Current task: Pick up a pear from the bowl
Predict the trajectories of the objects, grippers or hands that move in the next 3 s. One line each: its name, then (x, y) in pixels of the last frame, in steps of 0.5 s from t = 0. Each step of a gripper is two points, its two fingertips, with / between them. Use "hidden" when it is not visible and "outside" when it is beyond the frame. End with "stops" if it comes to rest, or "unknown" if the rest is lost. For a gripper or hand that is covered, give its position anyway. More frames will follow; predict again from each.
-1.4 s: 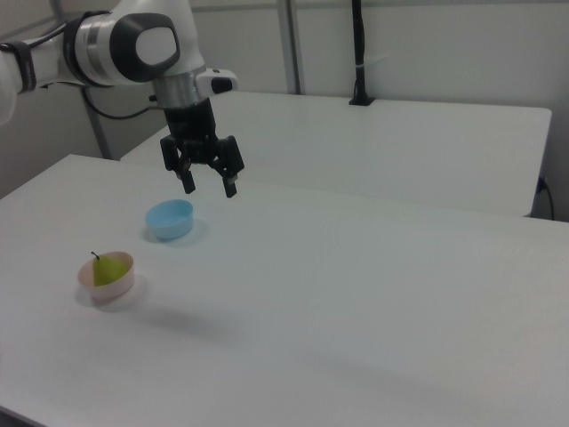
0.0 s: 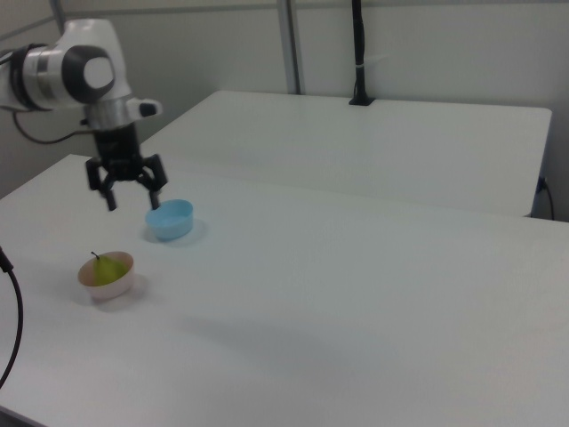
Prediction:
green pear: (108, 273) (108, 273) (107, 273) (120, 245) (144, 238) (177, 262) (209, 286)
gripper: (158, 208)/(118, 209) (125, 253)/(87, 257) (124, 275)/(95, 280) (122, 247)/(94, 251) (189, 241)/(160, 241) (220, 285)/(192, 284) (230, 270)/(193, 270)

